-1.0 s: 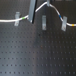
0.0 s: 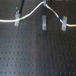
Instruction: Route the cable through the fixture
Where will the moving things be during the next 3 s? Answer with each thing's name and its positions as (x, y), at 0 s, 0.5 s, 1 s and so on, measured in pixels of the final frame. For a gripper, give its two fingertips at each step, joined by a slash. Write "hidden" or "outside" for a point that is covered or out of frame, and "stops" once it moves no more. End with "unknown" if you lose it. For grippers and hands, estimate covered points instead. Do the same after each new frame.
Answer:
white cable with colored bands: (39, 16) (39, 16) (38, 17) (38, 17) (38, 17) (38, 18) (38, 19)
left gripper: (17, 11)/(20, 14) (14, 7)/(16, 10) (11, 4)/(13, 5) (11, 1)/(12, 2) (12, 0)/(13, 1) outside outside
right gripper: (45, 6)/(46, 6) (42, 7)/(44, 6) (40, 7)/(42, 7) (39, 8)/(40, 7) (38, 9)/(40, 9) (38, 12)/(40, 12) (39, 14)/(41, 15)

